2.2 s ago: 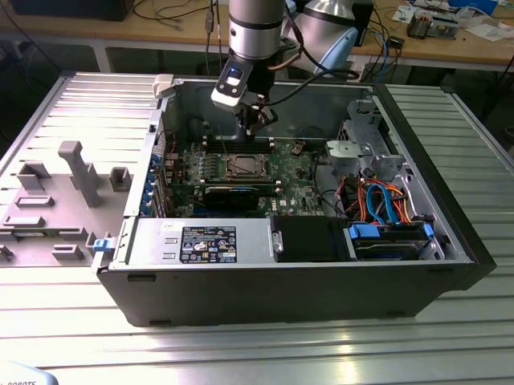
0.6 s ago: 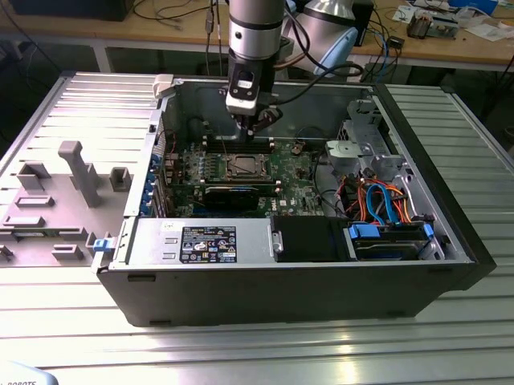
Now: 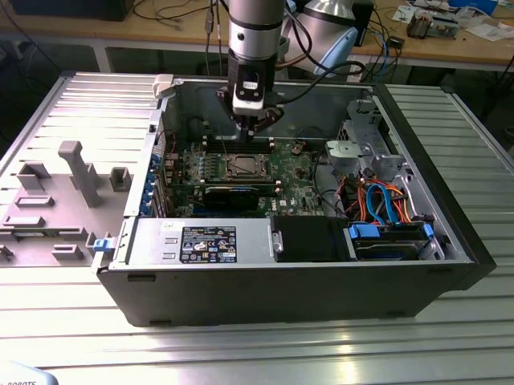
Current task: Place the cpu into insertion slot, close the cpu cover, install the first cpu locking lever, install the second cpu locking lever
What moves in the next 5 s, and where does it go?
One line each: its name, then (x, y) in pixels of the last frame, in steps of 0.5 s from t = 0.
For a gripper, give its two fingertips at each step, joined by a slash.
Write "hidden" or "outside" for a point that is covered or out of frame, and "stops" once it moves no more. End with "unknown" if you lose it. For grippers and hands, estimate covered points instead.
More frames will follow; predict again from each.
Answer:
gripper: (246, 142)/(246, 142) (246, 142)/(246, 142) (246, 142)/(246, 142) (245, 143)/(244, 143) (247, 144)/(247, 143) (247, 144)/(246, 144) (245, 144)/(245, 144) (236, 145)/(236, 145) (227, 145)/(226, 145) (219, 145)/(218, 145) (215, 144)/(215, 144)

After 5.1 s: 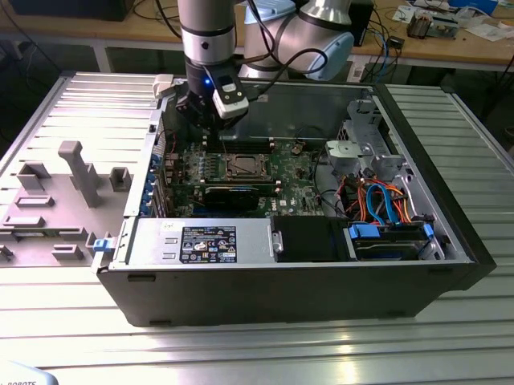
metal cpu locking lever: (223, 144) (223, 144) (223, 144) (223, 144) (223, 144) (223, 144) (223, 144) (224, 144) (225, 144) (226, 144) (236, 145)
gripper: (215, 144)/(214, 144) (214, 141)/(213, 141) (214, 141)/(213, 141) (214, 141)/(213, 141) (214, 141)/(213, 141) (213, 140)/(212, 140) (214, 136)/(213, 136) (215, 135)/(215, 135) (217, 135)/(217, 135) (221, 135)/(221, 135) (226, 136)/(226, 136)

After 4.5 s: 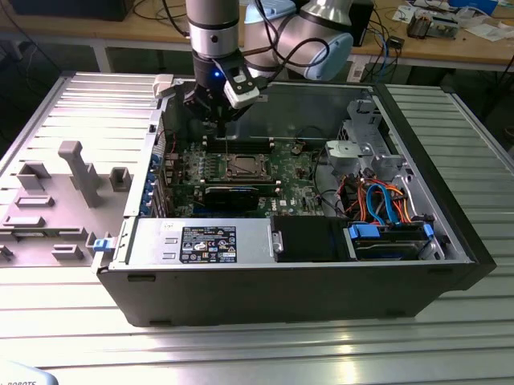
metal cpu locking lever: (226, 144) (236, 145) (241, 146) stops
gripper: (221, 135)/(221, 135) (226, 136)/(226, 136) (228, 136)/(228, 136) (228, 136)/(228, 136) (228, 136)/(228, 136) (229, 136)/(228, 136) (230, 137)/(230, 137) (233, 138)/(232, 138) (237, 141)/(237, 141) stops

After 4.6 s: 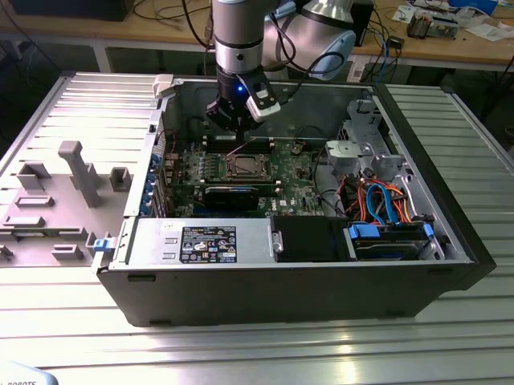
gripper: (240, 143)/(239, 143) (240, 142)/(240, 142) (242, 143)/(242, 143) (242, 143)/(242, 143) (243, 143)/(243, 143) (245, 143)/(244, 143) (247, 144)/(247, 144) (249, 145)/(249, 145) (250, 146)/(250, 146) (251, 147)/(251, 147) (253, 149)/(252, 149)

